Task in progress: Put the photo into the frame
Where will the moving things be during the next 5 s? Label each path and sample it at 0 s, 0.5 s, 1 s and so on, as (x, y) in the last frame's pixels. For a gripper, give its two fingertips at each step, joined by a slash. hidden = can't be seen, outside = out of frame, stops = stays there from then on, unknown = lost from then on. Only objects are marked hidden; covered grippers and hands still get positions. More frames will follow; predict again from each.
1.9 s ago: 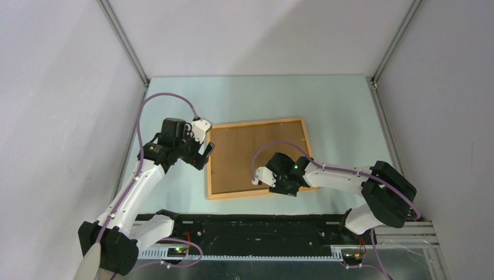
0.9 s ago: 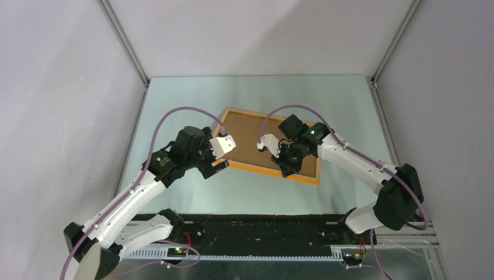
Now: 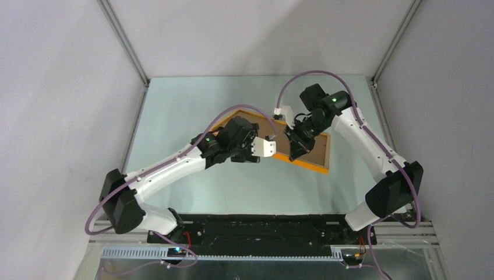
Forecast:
orange wooden picture frame with photo: (274, 138) (276, 137) (274, 136) (267, 141) (260, 146) (259, 148) (259, 149) (259, 149) stops
robot's left gripper: (244, 130)/(245, 150) (256, 137)/(255, 147) (256, 140)/(255, 145) (250, 141)/(250, 146) (243, 145)/(243, 150) (241, 145)/(240, 150) (244, 144)/(243, 149) (242, 143)/(242, 148) stops
robot's right gripper: (292, 158)/(292, 158) (294, 155)/(294, 155) (295, 153)/(295, 153) (298, 146)/(304, 135) (305, 153)/(314, 134) (302, 163)/(310, 141) (299, 164)/(306, 141) (298, 161)/(305, 140) (296, 160)/(303, 139) (292, 156)/(298, 138) (292, 155)/(299, 137)

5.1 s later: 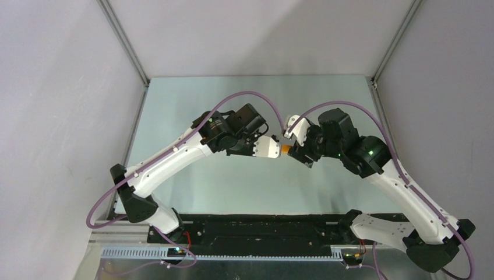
orange wooden picture frame with photo: (259, 145) (259, 144) (259, 144) (259, 144) (266, 140) (270, 131) (270, 119) (275, 117) (276, 121) (273, 124) (272, 128)
robot's left gripper: (240, 142)/(240, 147) (242, 142)/(241, 148) (240, 142)/(240, 147) (239, 136)/(237, 152) (233, 118)/(233, 145) (183, 86)/(203, 110) (181, 102)/(201, 124) (190, 115)/(208, 136) (205, 130)/(222, 142) (212, 131)/(230, 134) (216, 133)/(233, 135)
robot's right gripper: (294, 154)/(301, 137) (295, 155)/(301, 138) (293, 155)/(296, 146) (296, 157)/(298, 150) (295, 149)/(297, 144) (295, 138)/(297, 134) (300, 118)/(303, 116) (310, 116)/(313, 116) (311, 128)/(314, 129) (308, 134)/(311, 136) (306, 145)/(311, 148)

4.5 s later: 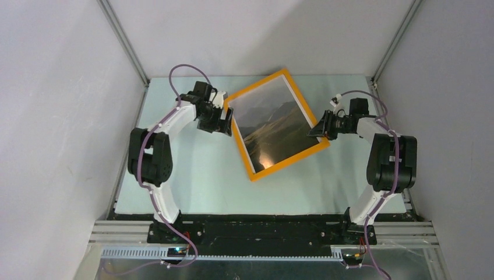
orange wooden picture frame with photo: (272, 124) (272, 128) (272, 132) (271, 133) (269, 135) (264, 136) (262, 136) stops
robot's left gripper: (213, 132)/(231, 135) (216, 133)/(233, 135) (216, 134)/(233, 135) (212, 130)/(230, 133) (210, 130)/(227, 133) (207, 129)/(225, 133) (206, 129)/(224, 133) (206, 128)/(224, 133) (205, 128)/(223, 133) (203, 128)/(222, 132) (192, 125)/(211, 127)
robot's right gripper: (308, 135)/(310, 136) (306, 146)/(311, 149) (306, 147)/(313, 152) (305, 150)/(313, 155) (301, 156)/(311, 159) (294, 160)/(305, 162) (291, 162)/(302, 164) (296, 158)/(309, 161) (295, 159)/(309, 161) (288, 162)/(300, 164) (305, 145)/(318, 149)

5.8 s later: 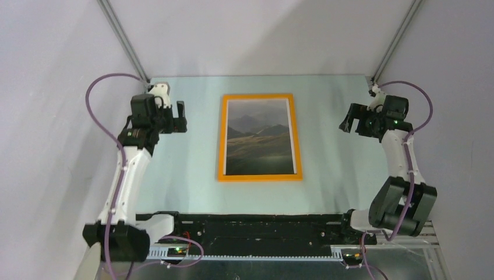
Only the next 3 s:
robot's left gripper: (161, 121)/(185, 121) (164, 133)/(187, 135) (157, 130)/(183, 132) (158, 136)/(182, 136) stops
robot's right gripper: (341, 127)/(360, 130) (346, 130)/(369, 132) (344, 137)/(367, 138) (344, 140)/(368, 140) stops

